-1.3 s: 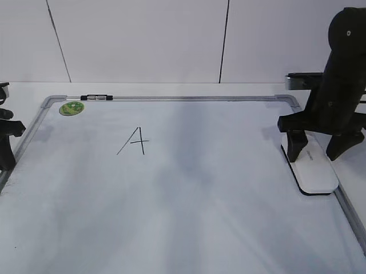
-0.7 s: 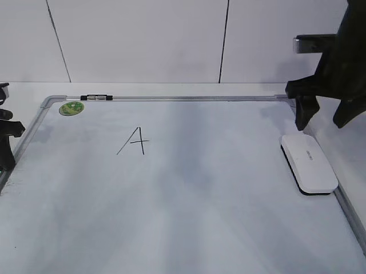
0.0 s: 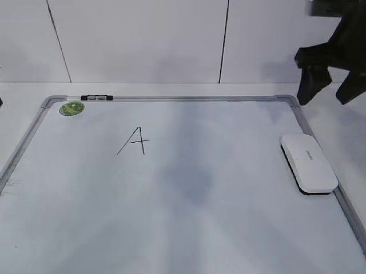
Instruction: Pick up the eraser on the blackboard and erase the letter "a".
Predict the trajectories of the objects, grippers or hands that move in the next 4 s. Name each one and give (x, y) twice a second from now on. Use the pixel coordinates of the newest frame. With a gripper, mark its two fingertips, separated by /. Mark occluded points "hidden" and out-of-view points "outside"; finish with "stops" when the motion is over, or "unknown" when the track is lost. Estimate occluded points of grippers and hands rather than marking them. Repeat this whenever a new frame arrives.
robot's left gripper: (20, 90)/(43, 90) outside outside outside outside outside outside outside outside
robot's right gripper: (300, 101)/(337, 101) (344, 94)/outside outside outside outside outside outside outside outside

